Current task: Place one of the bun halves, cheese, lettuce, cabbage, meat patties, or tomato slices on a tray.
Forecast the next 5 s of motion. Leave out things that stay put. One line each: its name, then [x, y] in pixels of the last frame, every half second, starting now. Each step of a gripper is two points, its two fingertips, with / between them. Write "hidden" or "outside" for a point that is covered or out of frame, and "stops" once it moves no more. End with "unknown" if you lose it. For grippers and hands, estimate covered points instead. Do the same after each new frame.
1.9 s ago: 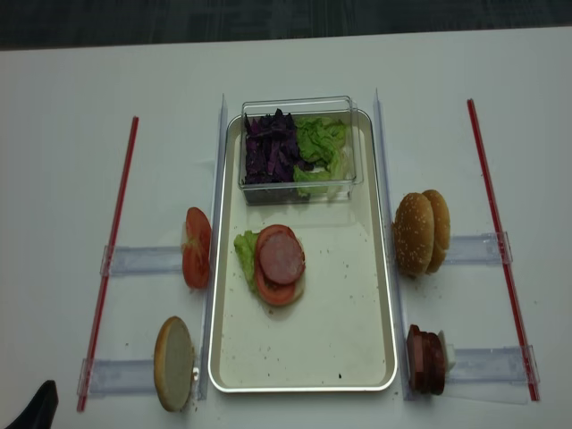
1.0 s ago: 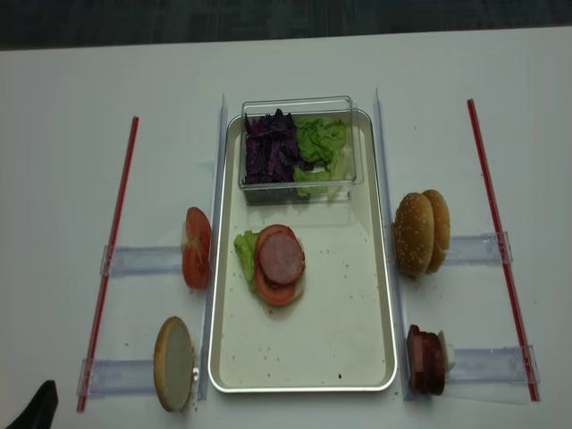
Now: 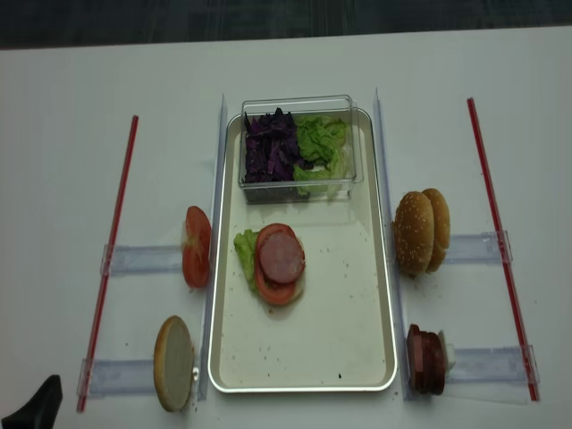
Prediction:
black robot gripper: [0, 380]/[56, 376] [5, 346]/[77, 333] [21, 272]/[92, 262] [32, 221]/[103, 212] [49, 183]/[117, 176] [70, 159]/[135, 155] [91, 136]/[153, 135] [158, 147]/[219, 148] [210, 155]/[271, 150] [228, 156]/[288, 151] [241, 153]/[299, 150]

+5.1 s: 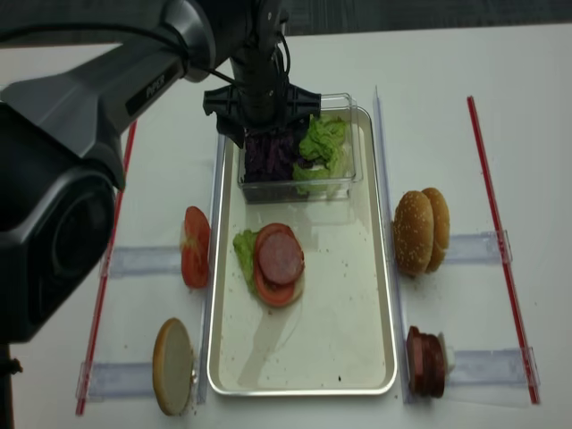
black robot gripper: [241, 148]/[299, 147] [247, 142]/[300, 142] [247, 146]/[293, 144] [248, 142]/[294, 142] [246, 139]/[290, 138] [247, 140]/[289, 140] [249, 142]/[284, 141] [253, 142]/[275, 142] [257, 143]/[268, 143] stops

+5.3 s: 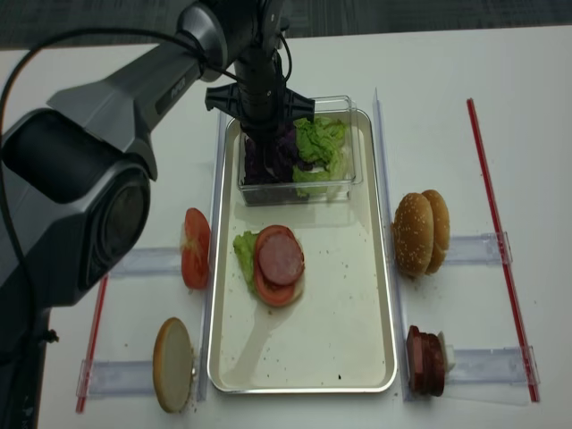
purple cabbage strips: [267, 149] [275, 112] [285, 88] [287, 96] [286, 128] [287, 182] [284, 222] [279, 242] [275, 253] [276, 256] [278, 259]
black robot gripper: [261, 144]/[267, 144] [268, 106]/[274, 106] [279, 82]/[285, 82] [281, 90]/[287, 90] [280, 120]/[287, 120] [281, 173]/[288, 173] [278, 214]/[285, 214] [273, 234]/[280, 234] [268, 248]/[275, 248] [269, 250]/[276, 250] [271, 251]/[278, 251]

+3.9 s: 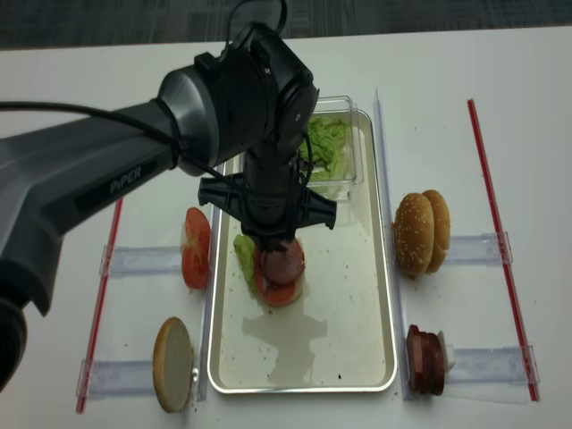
purple cabbage strips: [274, 253] [276, 256] [278, 258] [280, 261] [279, 261] [281, 288] stops
black robot gripper: [267, 248]/[274, 248] [269, 249]/[276, 249] [271, 251]/[278, 251] [273, 253]/[280, 253] [272, 253]/[280, 253] [266, 251]/[290, 254] [261, 245]/[291, 249] [259, 236]/[292, 241] [260, 222]/[294, 227] [264, 182]/[315, 187] [268, 153]/[328, 159]

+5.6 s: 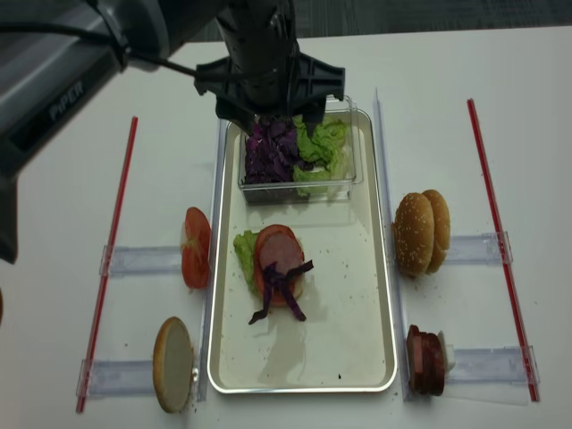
black robot gripper: [249, 135]/[310, 138] [143, 99]/[202, 96] [70, 77]/[128, 70] [66, 80]/[124, 76] [50, 136]/[112, 131] [23, 245]/[91, 236] [5, 333]/[71, 320] [0, 387]/[53, 373] [0, 386]/[37, 377] stops

